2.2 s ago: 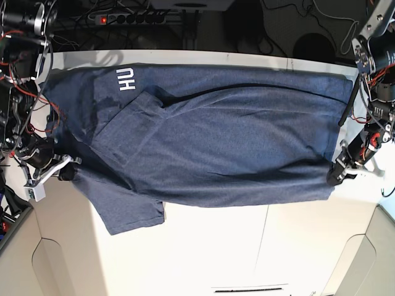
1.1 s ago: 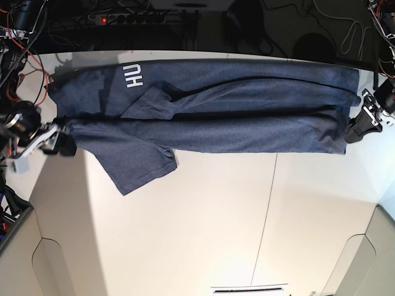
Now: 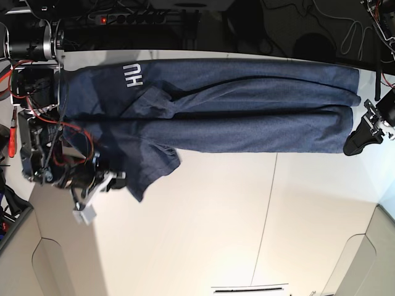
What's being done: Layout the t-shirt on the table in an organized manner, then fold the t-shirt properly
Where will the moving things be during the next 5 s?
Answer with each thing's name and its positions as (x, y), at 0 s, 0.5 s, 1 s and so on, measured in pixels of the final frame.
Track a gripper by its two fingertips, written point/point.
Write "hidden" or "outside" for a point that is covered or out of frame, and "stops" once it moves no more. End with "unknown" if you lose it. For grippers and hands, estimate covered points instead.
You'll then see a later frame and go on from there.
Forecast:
navy blue t-shirt: (200, 113) (204, 109) (205, 108) (205, 108) (205, 108) (205, 108) (204, 108) (202, 108) (193, 108) (164, 110) (163, 108)
robot's left gripper: (349, 144)/(345, 147) (349, 144)/(345, 147) (351, 145)/(346, 149) (377, 144)/(374, 149) (377, 144)/(374, 149) (380, 117)/(371, 124) (361, 97)/(353, 105) (338, 107)/(337, 108) (303, 127)/(302, 127) (199, 127)/(198, 127) (190, 129)/(182, 123)
robot's right gripper: (122, 185)/(122, 185) (134, 131)/(134, 131) (158, 102)/(141, 110) (170, 115)/(170, 115) (129, 128)/(128, 128) (112, 139)/(111, 139) (117, 136)/(117, 136) (112, 137)/(112, 137) (60, 130)/(60, 130) (49, 121)/(49, 121) (61, 123)/(46, 122)

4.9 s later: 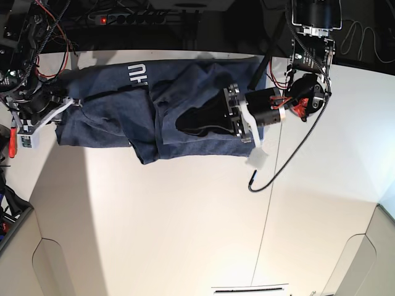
navy blue t-shirt: (164, 109) (162, 107) (162, 107) (185, 108) (208, 110) (215, 110) (216, 111) (221, 111) (215, 111) stops
robot's left gripper: (190, 125)/(182, 119) (191, 125)/(182, 119) (191, 125)/(182, 119) (280, 99)/(279, 99) (260, 91)/(259, 91) (260, 91)/(259, 91) (259, 94)/(259, 93) (274, 112)/(273, 112) (291, 122)/(290, 122) (291, 122)/(290, 122) (271, 112)/(271, 112)
robot's right gripper: (61, 122)/(50, 121) (37, 117)/(26, 111) (82, 116)/(77, 110) (65, 144)/(65, 143) (197, 134)/(196, 134) (238, 121)/(237, 121) (268, 114)/(255, 123) (291, 119)/(277, 130) (281, 137)/(267, 148) (286, 110)/(274, 122) (202, 198)/(202, 198)

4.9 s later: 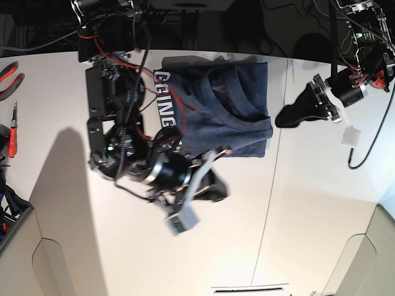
navy blue t-shirt: (215, 111) (215, 111) (222, 111) (230, 118) (231, 119) (220, 121) (169, 128) (81, 140) (51, 141) stops
robot's left gripper: (280, 118)/(280, 118) (216, 76)/(216, 76) (261, 108)/(260, 108) (261, 168)/(260, 168) (323, 180)/(323, 180) (338, 158)/(338, 159) (338, 159)/(337, 159) (337, 160)/(337, 160) (343, 191)/(342, 191) (362, 111)/(362, 111) (361, 7)/(361, 7)
robot's right gripper: (228, 192)/(228, 193) (203, 185)/(203, 185) (172, 127)/(172, 127) (175, 112)/(175, 112) (214, 222)/(214, 222) (262, 102)/(262, 102) (179, 114)/(179, 114) (90, 116)/(90, 116) (74, 157)/(74, 157) (68, 110)/(68, 110) outside

